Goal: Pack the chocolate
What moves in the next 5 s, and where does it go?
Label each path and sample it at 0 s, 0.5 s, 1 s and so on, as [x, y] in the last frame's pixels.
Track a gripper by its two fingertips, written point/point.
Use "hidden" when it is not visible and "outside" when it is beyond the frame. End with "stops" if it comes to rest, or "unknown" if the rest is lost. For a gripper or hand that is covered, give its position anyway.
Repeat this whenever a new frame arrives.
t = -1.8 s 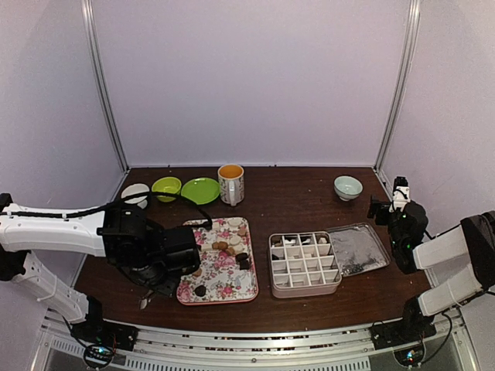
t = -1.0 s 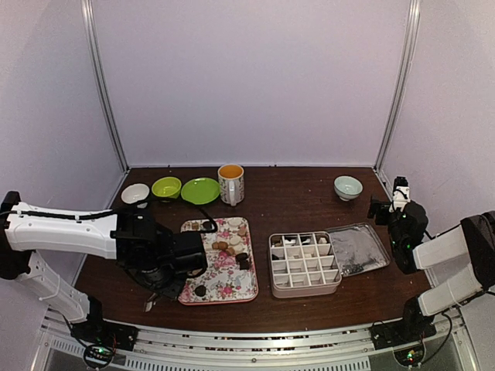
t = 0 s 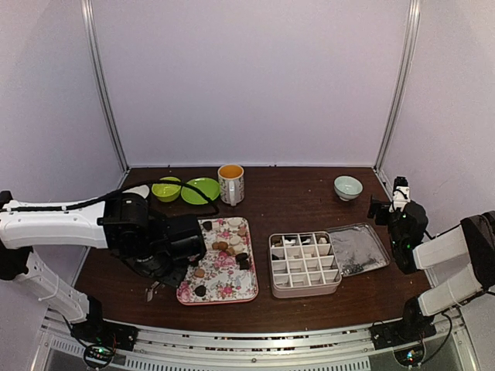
metal tongs: [176, 271] [209, 268] [233, 267] [240, 270] [234, 271] [207, 267] [192, 264] [186, 262] [179, 261] [179, 256] [179, 248]
dark chocolate piece: hidden hidden [268, 252] [275, 262] [280, 270] stops
robot's left gripper: [168, 273]/[178, 277] [197, 262]/[206, 266] [236, 271]/[245, 275] [239, 276]/[248, 281] [237, 275]/[249, 282] [208, 267]/[220, 273] [176, 266]/[189, 271] [171, 262]/[183, 267] [168, 263]/[180, 268] [169, 265]/[180, 270] [169, 251]/[177, 254]

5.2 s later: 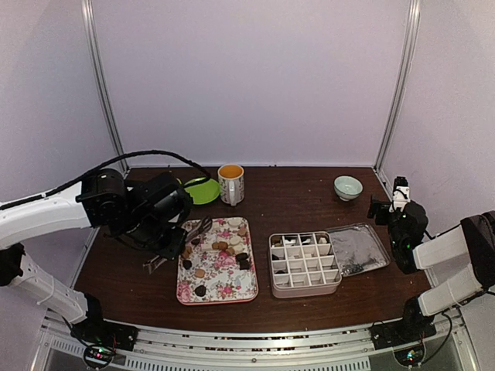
metal tongs: [179, 245] [222, 253] [253, 273] [259, 273] [257, 271] [254, 268] [242, 264] [221, 261] [192, 250] [181, 253] [181, 254]
white chocolate piece: [206, 227] [257, 238] [291, 260] [296, 261] [295, 266] [295, 271] stops
robot's left gripper: [176, 247]/[183, 250] [224, 257]/[230, 261] [251, 276]/[257, 281] [257, 275]/[263, 281] [255, 273]/[264, 281] [248, 269]/[257, 277] [237, 265]/[246, 273] [217, 261]/[227, 267] [186, 253]/[197, 258] [175, 257]/[186, 262] [175, 254]/[186, 259]

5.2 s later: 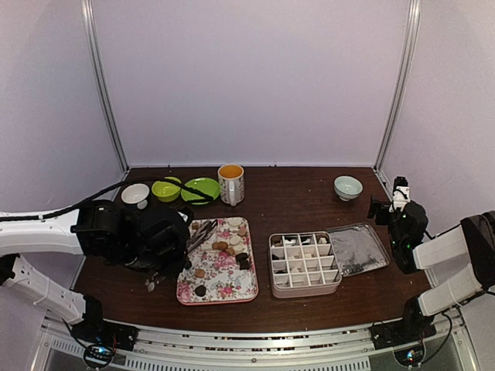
metal tongs: [183, 254] [186, 261] [187, 260] [187, 262] [185, 267] [181, 270] [180, 266] [179, 260] [177, 254] [176, 251] [178, 247]
robot's left gripper: [176, 256]/[187, 261] [180, 263]/[190, 268] [181, 262]/[191, 267] [180, 265]/[190, 270] [179, 271]/[189, 276] [173, 272]/[184, 278] [172, 269]/[183, 274] [171, 260]/[180, 268] [168, 252]/[177, 262] [169, 248]/[177, 258] [170, 245]/[178, 255]

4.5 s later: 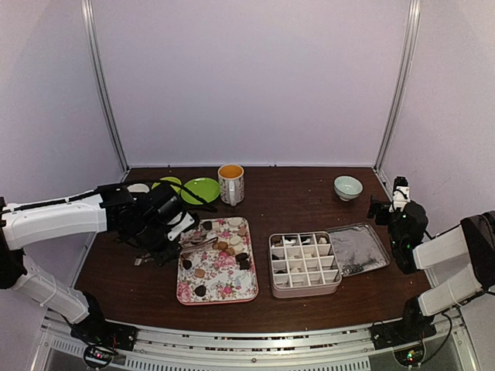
metal tongs: [176, 250] [178, 247] [177, 248] [177, 251] [176, 248] [175, 243] [202, 247] [240, 255] [273, 260] [276, 264] [276, 266]
white chocolate piece: [207, 247] [207, 247] [208, 247] [209, 247] [208, 243] [208, 236] [241, 242] [281, 249] [312, 252] [313, 256] [312, 263]
robot's left gripper: [169, 248]/[177, 258] [171, 245]/[178, 256] [170, 247]/[178, 257] [170, 251]/[177, 259] [171, 252]/[176, 257] [172, 246]/[177, 250] [194, 240]/[199, 245] [238, 260]/[243, 265] [269, 263]/[275, 269] [275, 268]/[280, 273] [272, 268]/[281, 277]

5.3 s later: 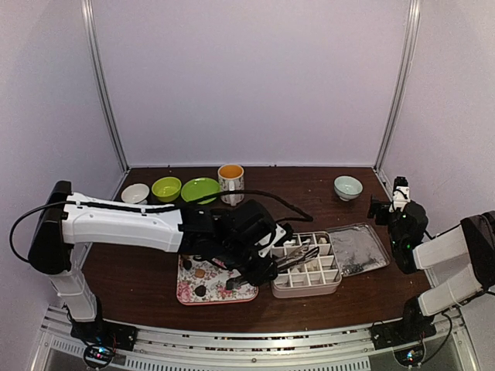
metal tongs: [273, 266] [233, 255] [205, 258] [193, 257] [192, 257] [193, 257] [195, 257] [196, 257] [196, 254] [192, 247] [206, 245]
brown chocolate piece: hidden hidden hidden [216, 243] hidden hidden hidden [217, 241] [216, 239] [217, 230] [241, 225]
robot's left gripper: [266, 268]/[275, 277] [225, 253]/[236, 261] [198, 263]/[210, 268] [186, 259]/[197, 263] [181, 260]/[191, 264] [183, 261]/[194, 267] [186, 259]/[197, 265] [189, 258]/[198, 264] [190, 257]/[199, 262] [186, 249]/[194, 253] [191, 247]/[199, 251]

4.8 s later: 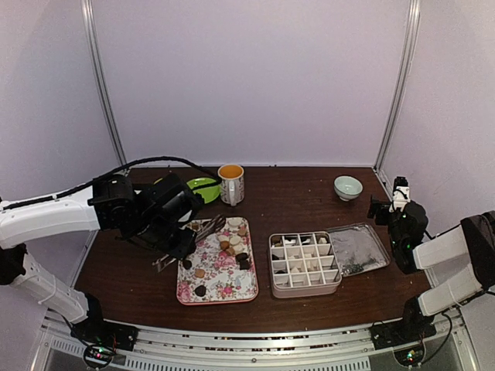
metal tongs: [190, 243] [229, 248] [280, 263] [291, 269] [294, 271] [281, 264] [231, 249] [211, 257] [202, 264] stops
brown chocolate piece: [220, 224] [271, 227] [324, 247] [331, 255] [332, 260] [327, 267] stops
robot's left gripper: [186, 246]/[194, 249] [226, 252]/[233, 257] [282, 267]/[288, 272] [289, 273]/[296, 279] [289, 273]/[298, 280] [280, 267]/[289, 275] [218, 252]/[230, 257] [194, 261]/[205, 263] [198, 268]/[210, 270] stops

